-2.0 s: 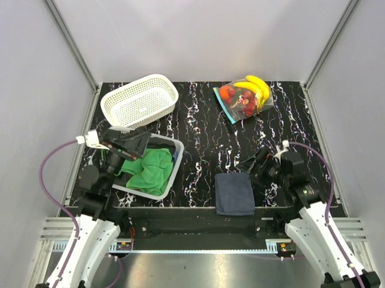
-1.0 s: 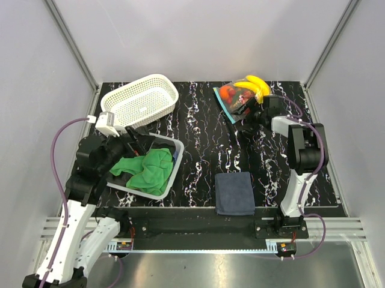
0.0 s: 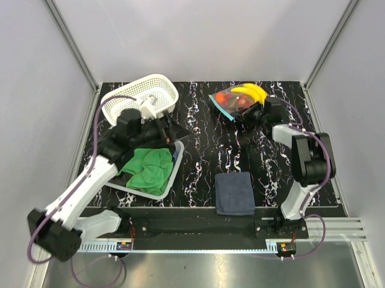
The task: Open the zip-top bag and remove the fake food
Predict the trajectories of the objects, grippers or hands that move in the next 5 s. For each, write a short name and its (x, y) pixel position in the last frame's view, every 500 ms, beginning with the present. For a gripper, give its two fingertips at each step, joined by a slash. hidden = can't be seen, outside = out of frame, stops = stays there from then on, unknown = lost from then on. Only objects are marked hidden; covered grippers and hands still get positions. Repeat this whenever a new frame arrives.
clear zip-top bag with blue seal: (239, 101) (237, 115) (237, 122) (238, 123) (237, 125) (234, 130) (217, 129) (219, 132) (224, 138) stops
small orange toy pumpkin: (222, 98) (218, 110) (219, 118) (219, 119) (223, 113) (223, 111) (222, 110) (223, 113) (229, 120) stops
knobbly orange toy ginger root: (237, 103) (233, 115) hidden hidden hidden hidden hidden (214, 131) (219, 137) stops
yellow toy bananas: (252, 93) (245, 108) (246, 114) (249, 116) (248, 121) (245, 135) (225, 136) (228, 141) (234, 148) stops
red toy fruit cluster with leaves: (238, 103) (235, 119) (235, 123) (235, 123) (235, 125) (230, 133) (215, 134) (217, 138) (221, 144) stops
robot's left gripper: (178, 137)/(191, 133) (206, 129)/(216, 122) (211, 128)/(218, 120) (215, 128)/(219, 122) (221, 118)/(221, 118) (219, 120)/(219, 120) (215, 117)/(215, 117) (216, 121)/(216, 121) (222, 127)/(222, 127) stops
robot's right gripper: (232, 114)/(232, 114) (232, 121)/(232, 121) (231, 135)/(231, 135) (231, 134)/(231, 134) (231, 132)/(236, 140) (236, 113)/(250, 121) (231, 102)/(245, 101) (234, 103)/(242, 97) (233, 109)/(235, 101) (233, 103)/(232, 100) (231, 103)/(231, 103)

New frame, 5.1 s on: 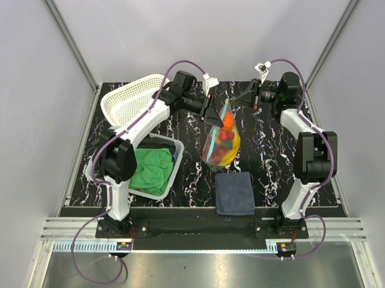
small orange toy pumpkin: (227, 121) (225, 116) (225, 115) (227, 116) (230, 120) (230, 127) (228, 130) (229, 131) (229, 133) (229, 136) (229, 137)
knobbly orange toy ginger root: (218, 137) (216, 133) (215, 131) (214, 130) (212, 131) (212, 136) (210, 138) (210, 139) (211, 140) (211, 143) (211, 144)
yellow toy bananas: (232, 149) (229, 149) (229, 149) (229, 145) (230, 143) (232, 154) (229, 154) (229, 154) (231, 155) (233, 156) (233, 157)
red toy fruit cluster with leaves: (220, 145) (218, 141) (217, 140) (215, 138) (214, 139) (215, 145) (212, 146) (213, 146) (214, 148) (215, 150) (215, 151)
robot's left gripper: (221, 124)/(223, 125) (220, 114)/(225, 115) (222, 111)/(223, 111) (223, 113)/(223, 113) (224, 116)/(224, 116) (223, 123)/(223, 123) (222, 125)/(222, 125) (221, 123)/(224, 125) (225, 117)/(228, 118) (229, 117)/(230, 118) (231, 122)/(233, 122)
robot's right gripper: (230, 103)/(230, 103) (229, 107)/(229, 107) (232, 105)/(233, 104) (237, 108)/(243, 102) (238, 110)/(243, 100) (231, 115)/(232, 107) (228, 120)/(228, 117) (228, 120)/(228, 120) (227, 122)/(227, 122) (226, 126)/(226, 126) (226, 127)/(226, 127)

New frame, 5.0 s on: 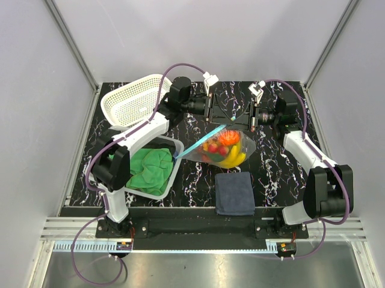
clear zip-top bag with blue seal: (221, 146) (221, 146) (222, 149) (222, 150) (222, 150) (222, 150) (222, 150) (222, 149) (222, 148) (229, 140) (225, 135)
small orange toy pumpkin: (229, 137) (229, 137) (229, 141) (229, 142) (229, 142) (229, 143) (229, 143) (229, 142) (229, 140) (239, 126) (234, 119)
knobbly orange toy ginger root: (211, 145) (211, 145) (212, 148) (212, 148) (212, 148) (212, 148) (212, 148) (211, 147) (212, 145) (220, 136) (219, 132)
yellow toy bananas: (233, 157) (233, 157) (234, 159) (234, 160) (234, 160) (234, 160) (234, 160) (234, 160) (234, 159) (240, 152) (235, 148)
red toy fruit cluster with leaves: (215, 151) (215, 151) (216, 154) (216, 155) (216, 155) (216, 155) (216, 155) (216, 155) (216, 154) (223, 147) (220, 141)
robot's left gripper: (231, 122)/(233, 122) (233, 124)/(233, 124) (232, 125)/(234, 126) (231, 123)/(232, 123) (232, 124)/(232, 124) (230, 123)/(231, 123) (231, 124)/(232, 124) (232, 126)/(232, 126) (230, 126)/(230, 126) (217, 130)/(217, 130) (200, 145)/(200, 145)
robot's right gripper: (226, 127)/(226, 127) (226, 128)/(226, 128) (227, 131)/(227, 131) (227, 133)/(227, 133) (226, 133)/(226, 133) (226, 134)/(226, 134) (226, 133)/(226, 133) (226, 133)/(226, 133) (227, 130)/(227, 130) (238, 117)/(238, 117) (233, 107)/(233, 107)

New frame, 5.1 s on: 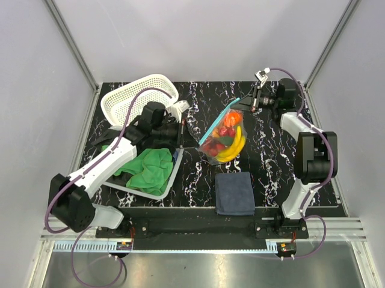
clear zip-top bag with blue seal: (224, 134) (221, 129) (219, 129) (219, 129) (220, 128) (224, 131) (226, 130) (227, 131) (229, 133) (233, 138) (232, 140)
small orange toy pumpkin: (233, 118) (228, 117) (227, 119) (226, 120) (227, 120) (235, 126) (236, 124) (235, 123) (236, 121) (235, 122) (233, 124)
knobbly orange toy ginger root: (218, 131) (214, 130) (211, 129) (210, 129) (212, 128) (219, 130) (223, 130) (225, 131) (225, 133) (225, 136) (223, 140)
yellow toy bananas: (234, 147) (232, 140) (232, 138) (232, 138) (233, 138) (235, 142) (234, 142) (233, 142) (238, 145) (247, 148) (247, 150)
red toy fruit cluster with leaves: (220, 140) (216, 137) (214, 136) (214, 136) (214, 135) (216, 137) (219, 138) (221, 139) (225, 143) (230, 148) (229, 150)
robot's left gripper: (199, 146)/(199, 146) (194, 129)/(202, 130) (193, 116)/(201, 117) (203, 125)/(203, 125) (203, 127)/(203, 127) (212, 122)/(212, 122) (216, 123)/(216, 123) (219, 125)/(219, 125) (212, 123)/(213, 123) (207, 116)/(214, 117) (221, 124)/(222, 124)
robot's right gripper: (232, 106)/(232, 106) (222, 106)/(222, 106) (222, 110)/(222, 110) (221, 110)/(221, 110) (224, 104)/(235, 111) (245, 113)/(262, 123) (238, 124)/(255, 133) (233, 135)/(247, 142) (241, 131)/(241, 131) (236, 127)/(236, 127) (235, 130)/(235, 130)

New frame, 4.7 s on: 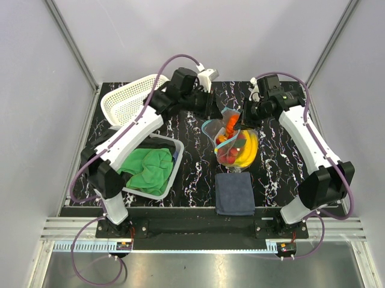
clear zip-top bag with blue seal: (232, 140) (232, 140) (229, 142) (233, 145) (232, 146) (233, 148) (231, 148) (226, 144) (223, 135) stops
small orange toy pumpkin: (233, 124) (233, 125) (234, 124) (233, 123) (232, 122) hidden hidden hidden (219, 106) (202, 93) (163, 90)
knobbly orange toy ginger root: (223, 139) (223, 141) (221, 141) (221, 139) (220, 140) (221, 142) (221, 140) (218, 135) (219, 129) (222, 129) (223, 129)
yellow toy bananas: (247, 149) (246, 151) (243, 151) (244, 154) (243, 155) (242, 158) (240, 158) (235, 155) (231, 150) stops
red toy fruit cluster with leaves: (229, 149) (229, 151) (226, 151) (225, 151) (224, 152) (223, 153) (221, 152) (217, 148) (215, 141) stops
robot's left gripper: (221, 116)/(222, 117) (219, 129)/(223, 130) (222, 128)/(233, 131) (218, 124)/(234, 129) (223, 122)/(237, 129) (231, 125)/(241, 131) (233, 128)/(240, 133) (224, 122)/(232, 125) (215, 101)/(223, 106) (193, 84)/(201, 83) (160, 93)/(164, 86)
robot's right gripper: (235, 129)/(235, 129) (235, 131)/(235, 131) (232, 131)/(232, 131) (231, 132)/(231, 132) (230, 133)/(230, 133) (229, 132)/(229, 132) (229, 132)/(229, 132) (226, 127)/(226, 127) (237, 125)/(237, 125) (239, 126)/(239, 126) (240, 127)/(240, 127)

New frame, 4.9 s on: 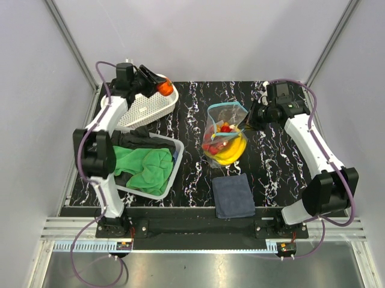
clear zip-top bag with blue seal: (225, 134) (230, 136) (230, 136) (229, 136) (229, 138) (230, 139) (232, 143) stops
small orange toy pumpkin: (165, 88) (155, 101) (162, 97) (159, 96) (159, 96) (159, 96) (159, 96) (159, 96) (159, 96) hidden (159, 96)
knobbly orange toy ginger root: (223, 129) (226, 129) (225, 129) (223, 130) (221, 131) (220, 133) (222, 134) (224, 129) (227, 123) (222, 105) (171, 86)
yellow toy bananas: (232, 150) (237, 151) (237, 151) (235, 151) (237, 151) (239, 151) (242, 153) stops
red toy fruit cluster with leaves: (216, 140) (221, 142) (221, 142) (219, 142) (220, 145) (221, 147) (224, 150) stops
robot's left gripper: (160, 87)/(165, 80) (149, 101)/(156, 88) (154, 94)/(163, 86) (217, 106)/(219, 106) (222, 117)/(225, 118) (209, 126)/(221, 129) (213, 136)/(222, 138) (223, 134)/(223, 134) (220, 120)/(220, 120) (214, 106)/(214, 106) (160, 83)/(160, 83)
robot's right gripper: (240, 127)/(240, 127) (240, 126)/(240, 126) (238, 127)/(238, 127) (232, 128)/(232, 128) (230, 127)/(230, 127) (230, 127)/(230, 127) (230, 127)/(230, 127) (230, 128)/(230, 128) (233, 130)/(233, 130) stops

